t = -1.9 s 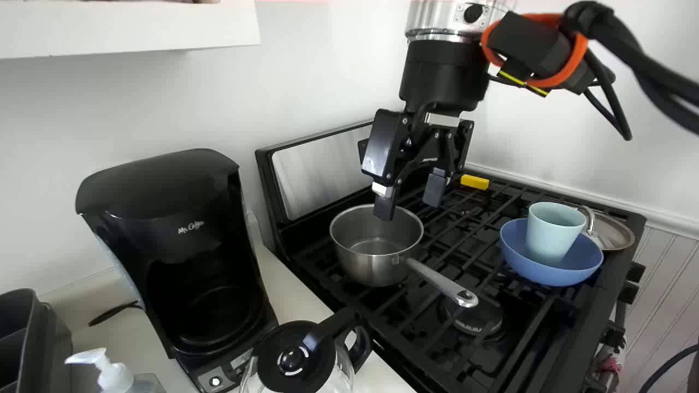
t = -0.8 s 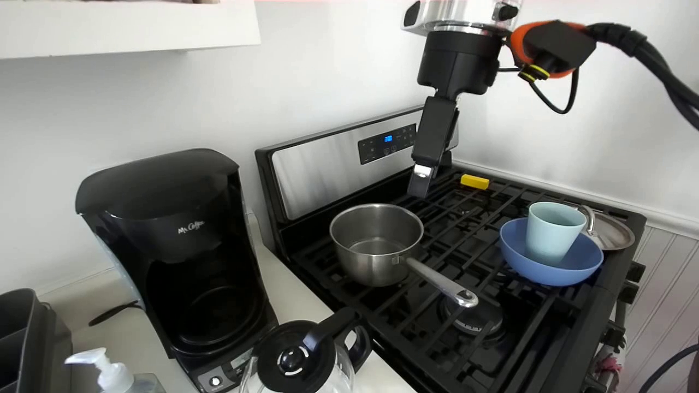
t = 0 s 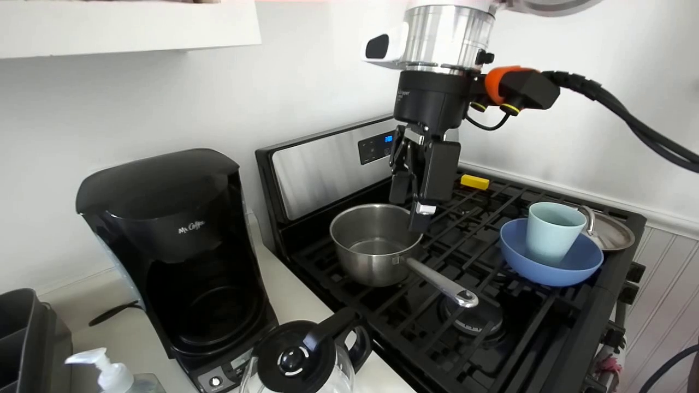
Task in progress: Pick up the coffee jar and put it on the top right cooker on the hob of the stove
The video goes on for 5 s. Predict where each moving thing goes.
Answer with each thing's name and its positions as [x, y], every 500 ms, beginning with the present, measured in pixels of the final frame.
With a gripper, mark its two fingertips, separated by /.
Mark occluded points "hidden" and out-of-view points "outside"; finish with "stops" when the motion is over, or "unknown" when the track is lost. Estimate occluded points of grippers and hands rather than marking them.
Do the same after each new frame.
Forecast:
gripper: [398, 203]/[416, 230] [392, 251]/[433, 283] [387, 289]/[439, 317] [368, 288]/[417, 317] [354, 304]/[401, 336] [338, 306]/[381, 338] [332, 304]/[376, 334] [321, 308]/[370, 332] [303, 321]/[352, 348] [311, 331]/[340, 349] [333, 337]/[351, 346]

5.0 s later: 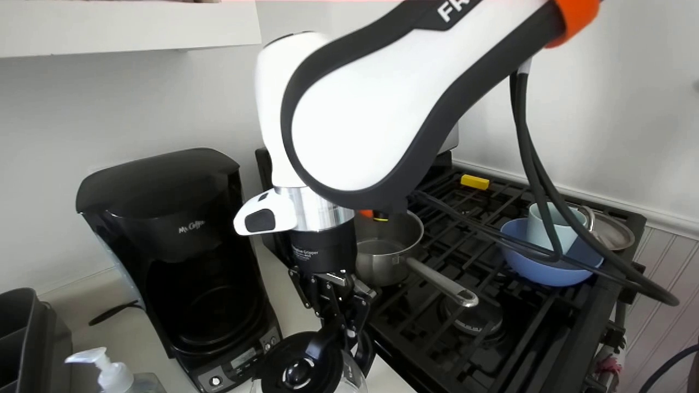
glass coffee carafe with black lid and handle: [310, 382] [314, 375] [321, 351] [324, 333] [333, 307] [356, 262] [371, 230] [382, 214] [399, 176] [412, 156] [422, 163]
gripper: [333, 337]/[351, 346] [330, 320]/[347, 330] [341, 296]/[358, 308] [343, 276]/[357, 291] [368, 258]/[380, 271] [393, 216]/[403, 227] [403, 197]/[412, 208] [415, 187]/[422, 196] [431, 153]/[434, 161] [444, 136]/[443, 143] [446, 147]/[446, 153]

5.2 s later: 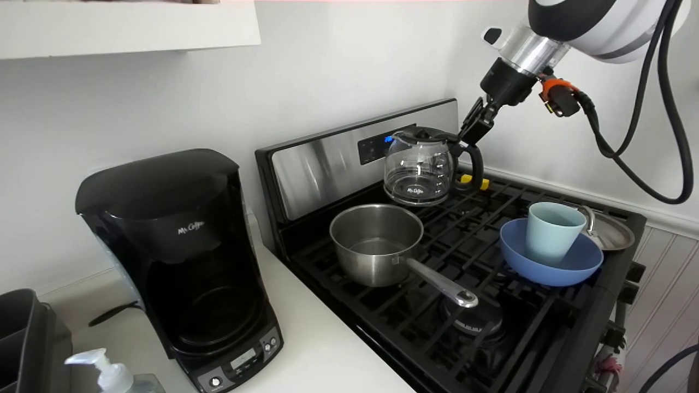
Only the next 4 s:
glass coffee carafe with black lid and handle: [426, 166] [451, 157] [475, 160] [489, 170] [491, 178] [489, 182] [486, 185] stops
gripper: [455, 148]/[454, 154] [479, 142]/[476, 148] [506, 147]/[501, 152] [518, 158]/[512, 163] [519, 169]/[511, 173] [516, 173]/[508, 177] [513, 175]/[505, 179] [510, 175]/[503, 179] [513, 166]/[497, 174]

